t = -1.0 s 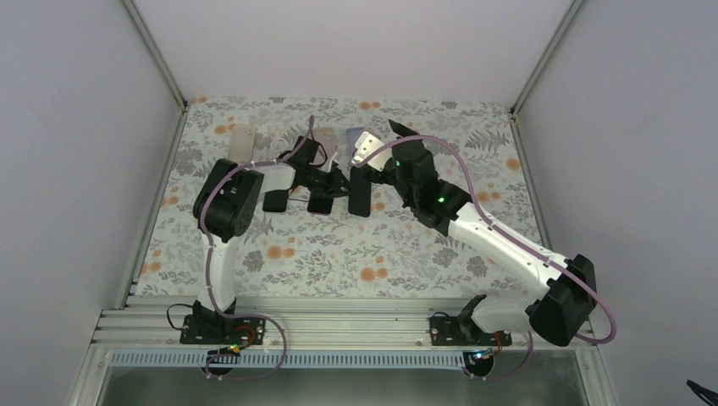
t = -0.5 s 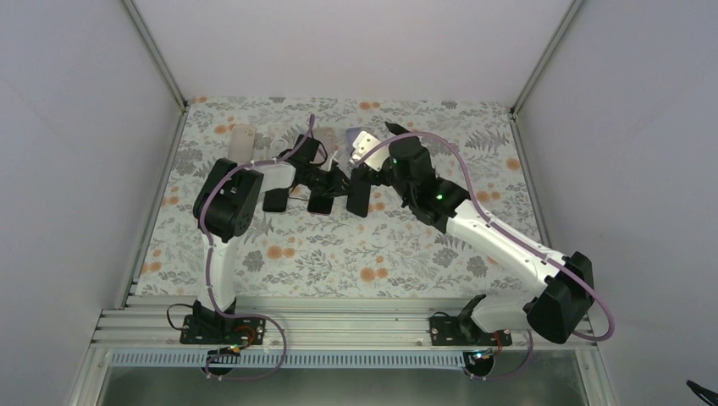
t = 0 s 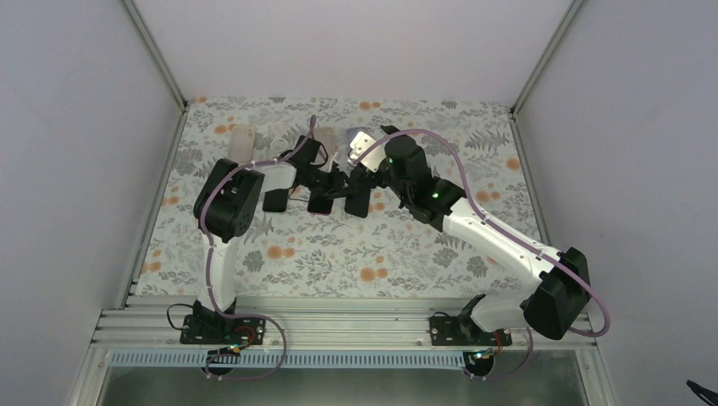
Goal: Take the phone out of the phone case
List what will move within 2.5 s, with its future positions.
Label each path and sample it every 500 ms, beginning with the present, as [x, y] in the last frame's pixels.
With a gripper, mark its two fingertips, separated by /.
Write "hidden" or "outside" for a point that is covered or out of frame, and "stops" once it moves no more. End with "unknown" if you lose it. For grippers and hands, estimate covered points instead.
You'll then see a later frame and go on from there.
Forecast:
robot's left gripper: [351, 194]/[358, 191] [348, 196]/[358, 192] [346, 191]/[361, 188] [343, 188]/[361, 185] [339, 178]/[362, 178] [330, 154]/[356, 161]
robot's right gripper: [358, 160]/[383, 128] [356, 162]/[381, 130] [356, 162]/[381, 130] [357, 161]/[381, 130] [359, 162]/[384, 131] [369, 152]/[397, 122]

